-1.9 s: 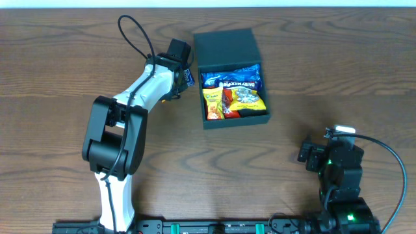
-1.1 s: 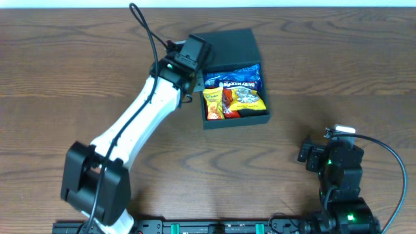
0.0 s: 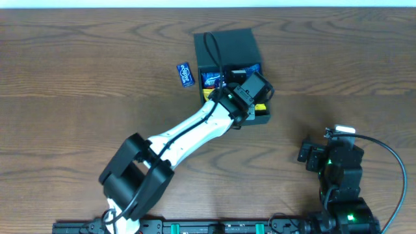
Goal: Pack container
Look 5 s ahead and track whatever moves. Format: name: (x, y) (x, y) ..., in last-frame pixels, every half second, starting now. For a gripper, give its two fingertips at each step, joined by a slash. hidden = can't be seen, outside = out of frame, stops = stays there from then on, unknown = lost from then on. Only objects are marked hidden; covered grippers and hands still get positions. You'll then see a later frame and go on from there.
robot's left gripper: (232, 105)/(240, 105) (229, 104)/(236, 104) (227, 103)/(235, 103) (224, 105)/(240, 104) (225, 95)/(242, 93) (176, 77)/(192, 72) (166, 69)/(180, 64) (172, 79)/(194, 73) (172, 78)/(193, 72) (173, 80)/(192, 74) (174, 79)/(185, 76)

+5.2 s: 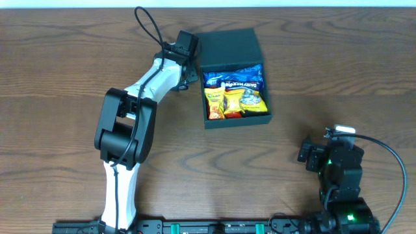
blue Eclipse gum pack: (186, 74) (186, 74) hidden hidden hidden hidden hidden hidden hidden (259, 105) (259, 105)
robot's left gripper: (174, 79)/(185, 76) (173, 80)/(183, 77) (176, 83)/(186, 81) (177, 78)/(188, 76) (213, 89)/(224, 90) (241, 101)/(252, 101) (248, 102)/(259, 101) (250, 103)/(264, 101) (248, 100)/(261, 99) (220, 81)/(253, 91) (172, 89)/(205, 110)

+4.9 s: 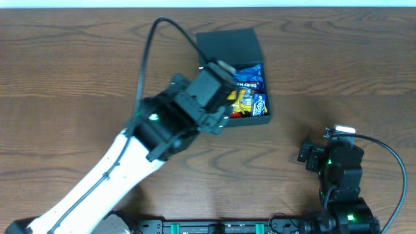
small yellow snack packet: (234, 102) (234, 102) (234, 102) (234, 102) (234, 102) (234, 102) (234, 102) (234, 102) (229, 105) (220, 111) (214, 116)
blue Eclipse gum pack: (259, 105) (259, 105) (259, 105) (259, 105) (259, 105) (259, 105) (259, 105) (259, 105) (254, 106) (245, 109) (239, 112)
dark green box with hinged lid: (233, 79) (233, 79) (233, 79) (233, 79) (233, 79) (233, 79) (233, 79) (233, 79) (226, 82) (214, 88) (205, 93)
robot's left gripper: (184, 85)/(218, 105) (157, 125)/(187, 146) (152, 134)/(180, 152) (153, 140)/(181, 158) stops
robot's right gripper: (308, 136)/(344, 142) (308, 136)/(344, 142) (308, 136)/(344, 142) (299, 135)/(334, 140) (287, 132)/(309, 146) (288, 97)/(310, 116) (300, 78)/(300, 78) (282, 69)/(282, 69) (265, 66)/(265, 66) (235, 67)/(235, 67) (240, 63)/(240, 63)

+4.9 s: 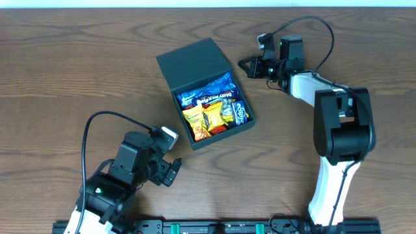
small yellow snack packet: (214, 116) (214, 116) (214, 116) (213, 116) (216, 119) (220, 124) (224, 129) stops
blue Eclipse gum pack: (239, 112) (239, 112) (239, 113) (239, 113) (241, 117) (245, 125) (249, 132) stops
dark green box with hinged lid: (205, 93) (205, 93) (205, 93) (205, 93) (209, 96) (215, 100) (221, 104) stops
robot's right gripper: (240, 63)/(240, 63) (228, 59)/(228, 59) (228, 76)/(228, 76) (240, 93)/(240, 93) (253, 95)/(253, 95) (253, 125)/(253, 125) (253, 136)/(253, 136) (284, 79)/(284, 79) (272, 85)/(272, 85) (268, 71)/(268, 71) (254, 76)/(254, 76)

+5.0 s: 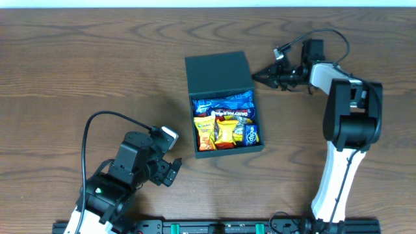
dark green box with hinged lid: (224, 105) (224, 104) (222, 96) (223, 97) (224, 106) (226, 120) (226, 123) (226, 123) (230, 110) (233, 96) (235, 89)
robot's right gripper: (254, 76)/(254, 76) (241, 69)/(241, 69) (238, 60)/(238, 60) (242, 42)/(242, 42) (241, 35)/(241, 35) (225, 60)/(225, 60) (225, 120)/(225, 120) (210, 165)/(210, 165) (202, 148)/(202, 148) (225, 127)/(225, 127) (231, 119)/(231, 119)

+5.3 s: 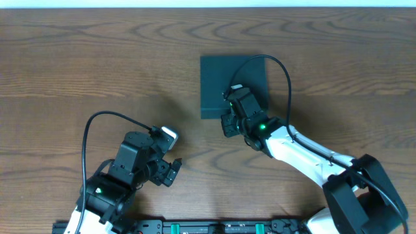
robot's right gripper: (228, 116)/(228, 116) (257, 95)/(257, 95) (279, 82)/(279, 82) (266, 75)/(266, 75) (269, 76)/(269, 76) (295, 83)/(300, 83) (284, 118)/(319, 109) (284, 122)/(320, 112) (290, 127)/(327, 122) (290, 130)/(325, 126) (290, 130)/(325, 126)

